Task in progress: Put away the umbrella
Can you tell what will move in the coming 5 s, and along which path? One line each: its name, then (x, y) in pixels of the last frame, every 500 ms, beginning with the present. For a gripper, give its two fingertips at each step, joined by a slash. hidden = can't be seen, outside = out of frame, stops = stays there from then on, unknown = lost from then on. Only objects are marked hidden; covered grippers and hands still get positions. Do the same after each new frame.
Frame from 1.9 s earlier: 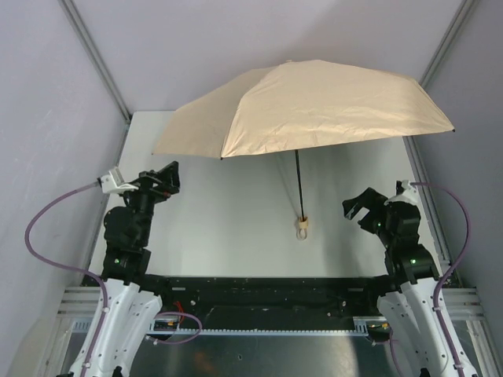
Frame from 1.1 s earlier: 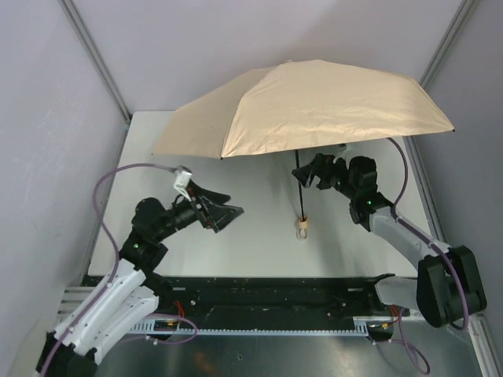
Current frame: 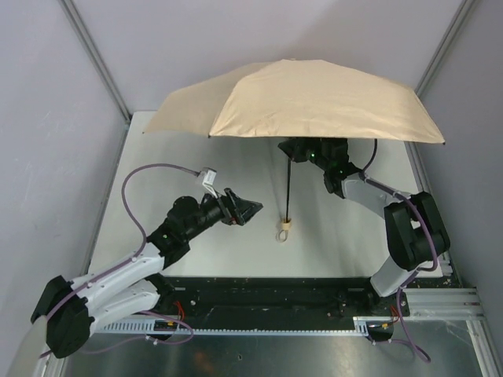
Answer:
beige folding umbrella: (294, 107) (302, 104) (299, 104) (298, 107) (296, 112) (292, 115) (290, 113) (287, 113) (283, 112) (286, 112) (292, 122)
robot's left gripper: (245, 201)/(261, 203) (262, 202)/(276, 207) (284, 212)/(285, 213) (299, 204)/(299, 205) (290, 216)/(291, 217) (288, 220)/(288, 221) (288, 219)/(289, 220) (289, 220)/(290, 220) (289, 217)/(290, 217) (282, 229)/(288, 231) (292, 234)/(293, 234)
robot's right gripper: (281, 144)/(282, 144) (273, 147)/(274, 148) (266, 156)/(266, 156) (265, 149)/(266, 148) (268, 134)/(275, 136) (285, 106)/(288, 113) (294, 93)/(292, 102) (293, 92)/(290, 98) (286, 89)/(285, 90) (285, 90)/(284, 90) (293, 86)/(294, 87)

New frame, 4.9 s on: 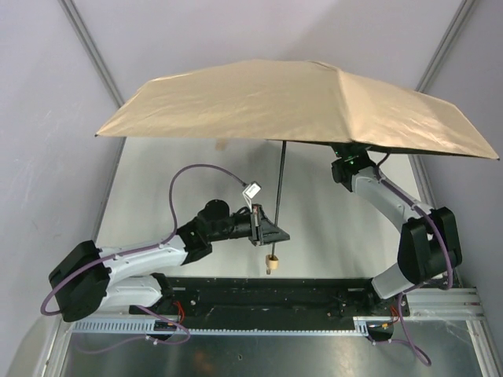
beige folding umbrella: (292, 113) (292, 145) (292, 178) (292, 191) (292, 172) (291, 153) (290, 140) (290, 136) (293, 138) (292, 143) (307, 122)
robot's left gripper: (289, 235)/(289, 235) (289, 240)/(289, 240) (284, 249)/(285, 251) (286, 207)/(294, 214) (295, 217)/(295, 217) (296, 212)/(296, 212) (297, 212)/(297, 212) (296, 210)/(296, 210) (285, 212)/(285, 212) (281, 208)/(285, 211) (286, 227)/(286, 227)
robot's right gripper: (288, 88)/(289, 89) (309, 93)/(310, 94) (312, 108)/(314, 109) (283, 133)/(285, 133) (288, 115)/(291, 116) (293, 107)/(297, 114) (280, 106)/(280, 108) (278, 104)/(278, 104) (279, 126)/(280, 127) (280, 118)/(281, 119) (293, 94)/(293, 95)

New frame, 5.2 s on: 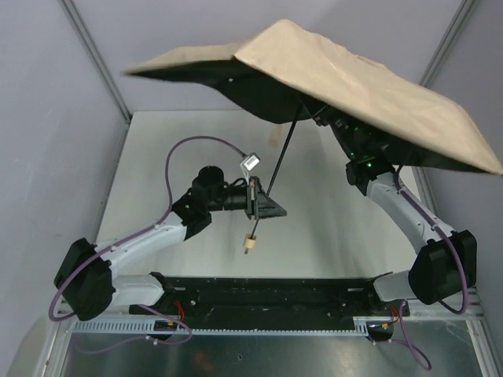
beige folding umbrella: (321, 104) (309, 129) (309, 127) (307, 128) (309, 133) (311, 139) (310, 147) (292, 164) (289, 168) (288, 171) (288, 172)
robot's left gripper: (286, 209)/(286, 210) (289, 196)/(289, 196) (273, 211)/(280, 213) (285, 215)/(285, 215) (282, 215)/(282, 215) (269, 207)/(276, 211) (245, 191)/(252, 211) (247, 146)/(263, 150) (231, 156)/(247, 158) (243, 158)/(254, 167) (258, 150)/(269, 159)
robot's right gripper: (295, 93)/(296, 94) (271, 135)/(272, 136) (279, 128)/(280, 130) (275, 136)/(276, 136) (269, 163)/(270, 163) (276, 164)/(276, 165) (288, 165)/(288, 164) (278, 183)/(278, 181) (274, 189)/(273, 186) stops

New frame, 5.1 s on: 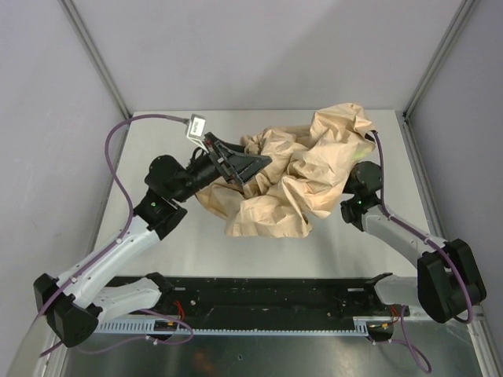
beige folding umbrella: (288, 173) (286, 172) (267, 166) (238, 155) (236, 158) (232, 163) (226, 165) (225, 168) (224, 176) (227, 176) (234, 177)
robot's left gripper: (259, 149)/(271, 157) (271, 147)/(272, 147) (230, 138)/(232, 139) (212, 134)/(215, 134) (211, 136)/(214, 136) (205, 141)/(209, 140) (198, 142)/(201, 140) (198, 145)/(201, 142) (200, 143)/(202, 141) (202, 141)/(204, 139) (210, 143)/(211, 141)
robot's right gripper: (273, 192)/(273, 188) (274, 192)/(274, 187) (283, 195)/(293, 183) (266, 205)/(270, 196) (255, 182)/(252, 182) (283, 155)/(279, 152) (233, 212)/(240, 205) (226, 211)/(226, 211) (228, 252)/(227, 246) (228, 259)/(238, 238) (228, 245)/(236, 232)

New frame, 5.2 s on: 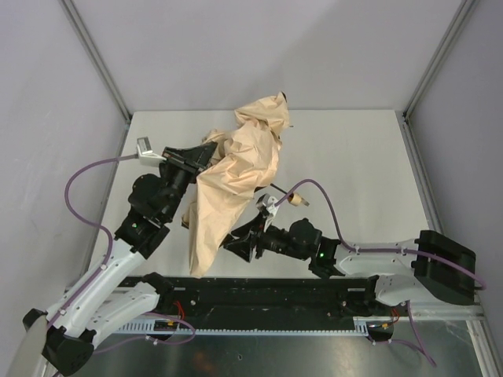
beige folding umbrella: (236, 177) (239, 177) (243, 176) (250, 176) (259, 181) (246, 175) (238, 169) (233, 164) (232, 164) (235, 171) (237, 184)
robot's left gripper: (212, 144)/(213, 141) (214, 151)/(215, 149) (216, 154)/(217, 153) (223, 153)/(224, 154) (225, 161)/(226, 164) (213, 147)/(214, 149) (203, 140)/(205, 141) (203, 138)/(205, 139) (199, 136)/(201, 137) (208, 141)/(209, 140) (216, 147)/(217, 148)
robot's right gripper: (224, 244)/(231, 232) (226, 226)/(226, 226) (234, 213)/(241, 204) (283, 221)/(295, 206) (277, 214)/(275, 201) (267, 253)/(267, 253) (257, 246)/(257, 228) (271, 244)/(264, 226) (235, 229)/(235, 229) (216, 233)/(217, 230) (267, 229)/(281, 209)

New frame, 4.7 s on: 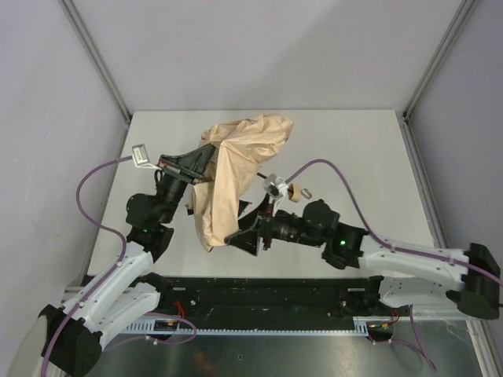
beige folding umbrella: (236, 174) (238, 189) (239, 194) (237, 184) (232, 178) (231, 174) (234, 189) (233, 195) (234, 198) (235, 194) (237, 192)
robot's left gripper: (211, 143)/(212, 142) (218, 154)/(219, 156) (218, 176)/(219, 180) (211, 166)/(212, 169) (208, 152)/(209, 153) (207, 152)/(207, 153) (206, 153)/(206, 155) (207, 160)/(208, 164) (211, 168)/(212, 172) (217, 162)/(218, 166) (216, 152)/(217, 155)
robot's right gripper: (225, 238)/(231, 225) (285, 216)/(303, 201) (288, 188)/(292, 184) (278, 199)/(278, 199) (218, 245)/(217, 243) (211, 237)/(211, 237) (238, 245)/(238, 230) (278, 219)/(281, 209) (281, 196)/(272, 192) (276, 200)/(276, 200) (298, 220)/(280, 205)

